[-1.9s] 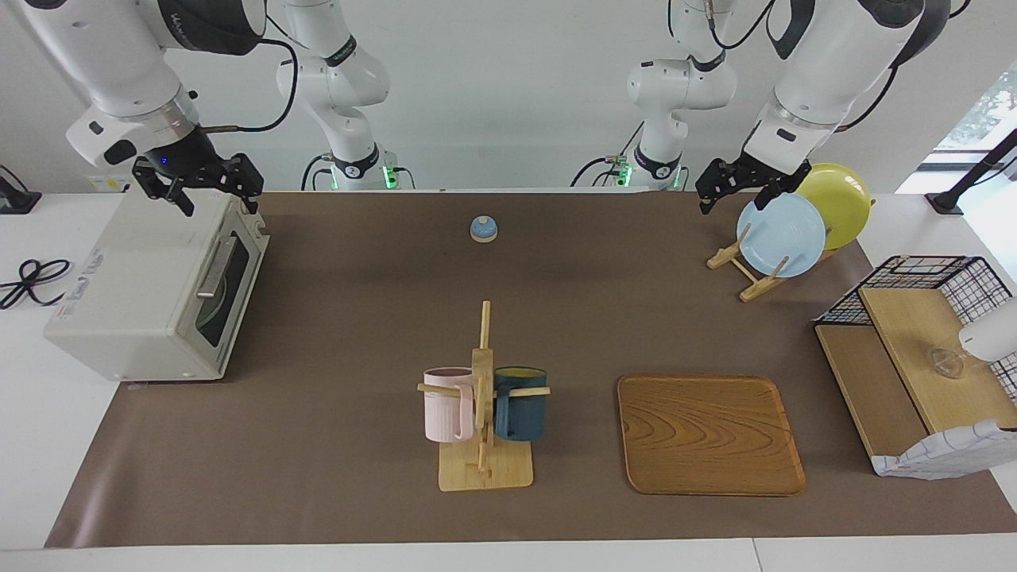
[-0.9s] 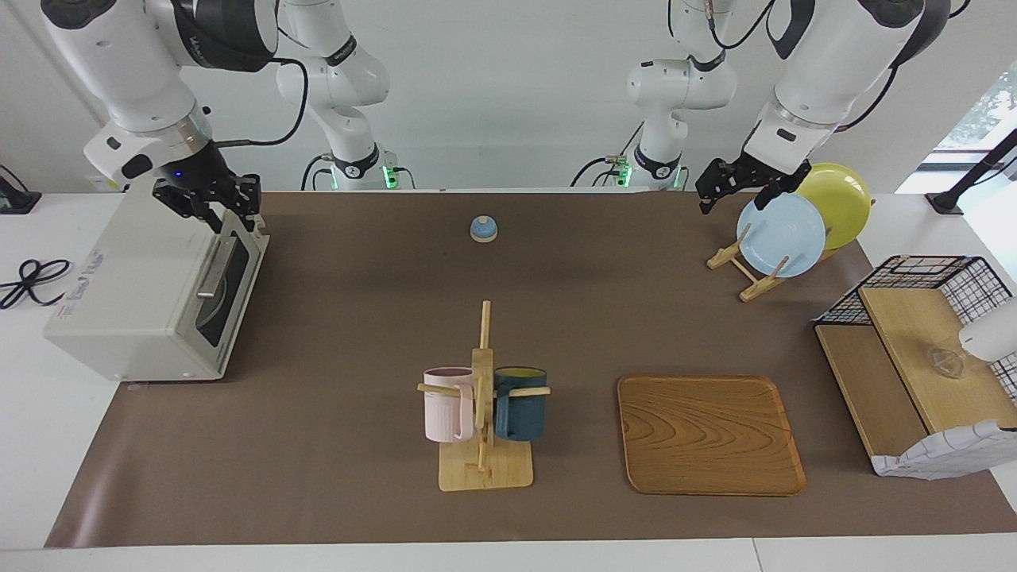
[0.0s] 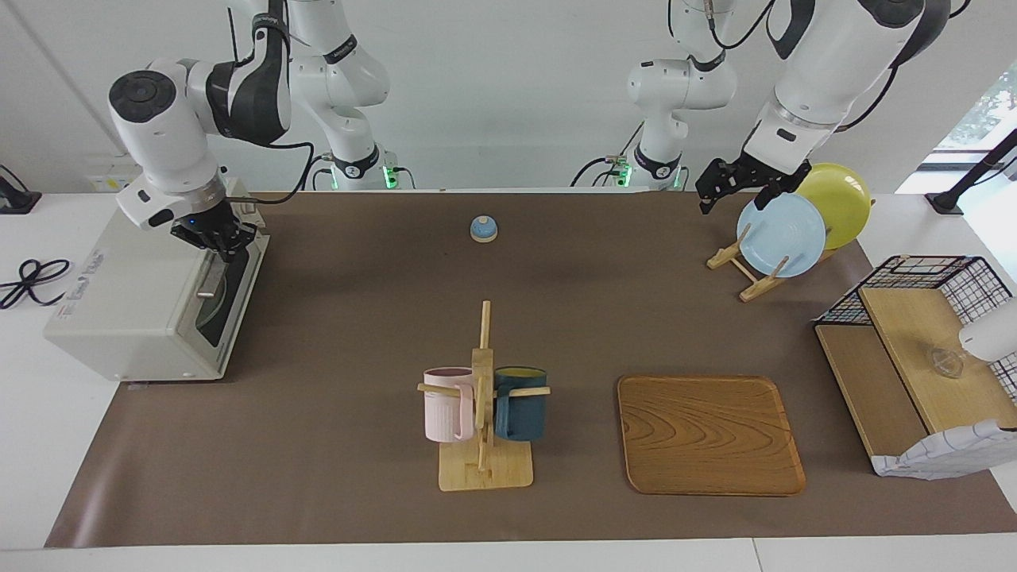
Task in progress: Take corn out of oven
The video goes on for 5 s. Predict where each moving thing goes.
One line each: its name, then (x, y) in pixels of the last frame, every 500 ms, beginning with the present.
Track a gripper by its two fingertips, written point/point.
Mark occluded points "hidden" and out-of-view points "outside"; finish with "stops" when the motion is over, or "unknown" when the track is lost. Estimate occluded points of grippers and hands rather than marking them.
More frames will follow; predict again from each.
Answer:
toaster oven door: (229, 292) (229, 292) (233, 293) (250, 298) (267, 304) (274, 309) stops
yellow corn cob: hidden hidden hidden (202, 297) (208, 297) (217, 297) (224, 297) stops
robot's right gripper: (227, 258)/(228, 258) (218, 261)/(218, 261) (224, 263)/(224, 263) (270, 281)/(270, 281) (313, 315)/(313, 315) (320, 322)/(320, 322) (327, 320)/(327, 320) (303, 303)/(315, 303) (256, 294)/(277, 295) (257, 302)/(277, 303) (269, 297)/(271, 298)

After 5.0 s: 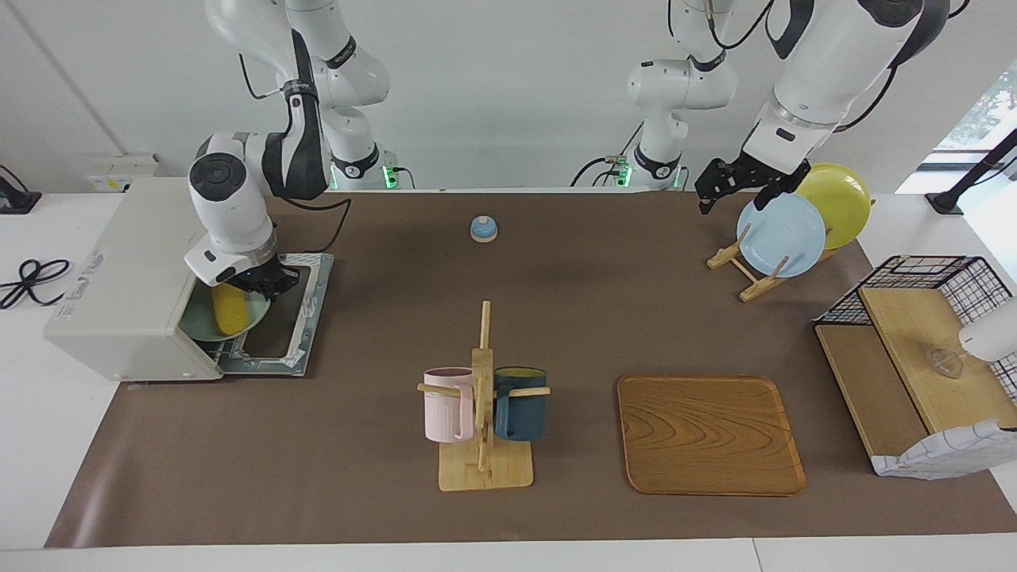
pale green plate: (224, 302) (242, 292) (313, 291) (399, 287) (477, 290) (536, 286) stops
yellow corn cob: (227, 297) (229, 291) (298, 291) (384, 288) (462, 292) (523, 286) (535, 285) stops
robot's left gripper: (709, 208)/(760, 203) (709, 208)/(759, 204) (709, 209)/(759, 204) (709, 209)/(759, 205) (710, 213)/(761, 209) (704, 214)/(755, 211) (697, 214)/(747, 212) (697, 215)/(747, 213) (651, 234)/(699, 233) (555, 258)/(600, 256) (521, 283)/(561, 280)
robot's right gripper: (270, 298)/(271, 298) (286, 279)/(288, 279) (362, 279)/(364, 279) (450, 277)/(451, 277) (525, 283)/(527, 283) (583, 276)/(584, 276) (578, 292)/(591, 293) (548, 294)/(568, 294) (392, 282)/(415, 286) (336, 292)/(354, 296) (323, 301)/(323, 301)

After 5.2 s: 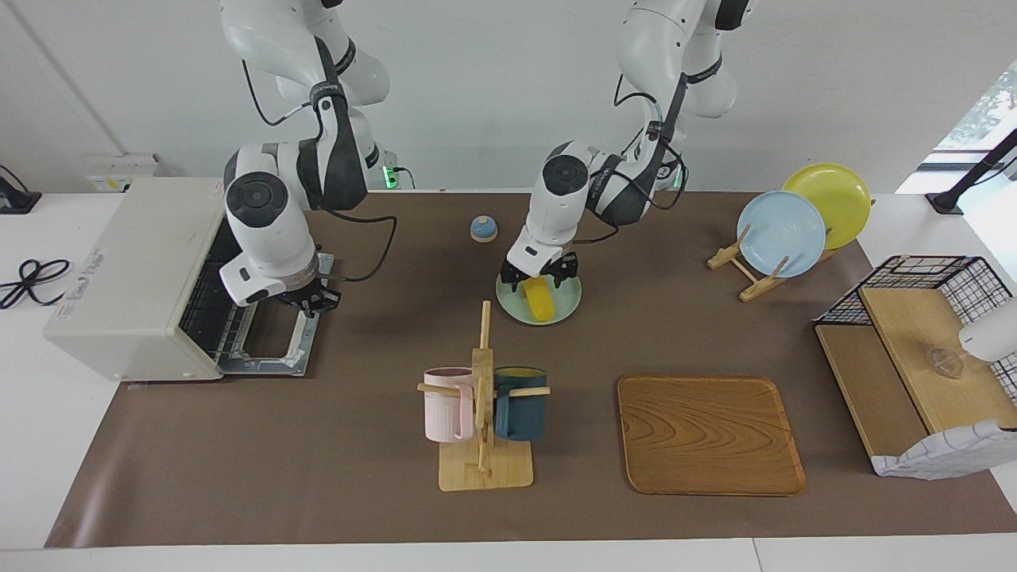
toaster oven door: (280, 313) (280, 313) (280, 313) (280, 313) (280, 313) (272, 305) (230, 292) stops
yellow corn cob: (537, 288) (536, 288) (539, 288) (560, 292) (649, 328) (684, 387) (698, 414) (697, 423) stops
robot's left gripper: (514, 290)/(554, 285) (517, 298)/(556, 293) (525, 301)/(548, 298) (550, 308)/(572, 304) (642, 346)/(667, 341) (678, 406)/(704, 401) (692, 432)/(717, 428) (694, 439)/(718, 435) (691, 439)/(736, 432) (729, 360)/(779, 352) (738, 245)/(790, 236)
robot's right gripper: (310, 313)/(311, 313) (298, 310)/(299, 310) (324, 316)/(324, 316) (324, 319)/(325, 319) (324, 317)/(324, 317) (310, 302)/(311, 302) (213, 267)/(213, 267) (227, 266)/(228, 266) (252, 251)/(282, 250) (232, 241)/(287, 239) (237, 231)/(293, 230)

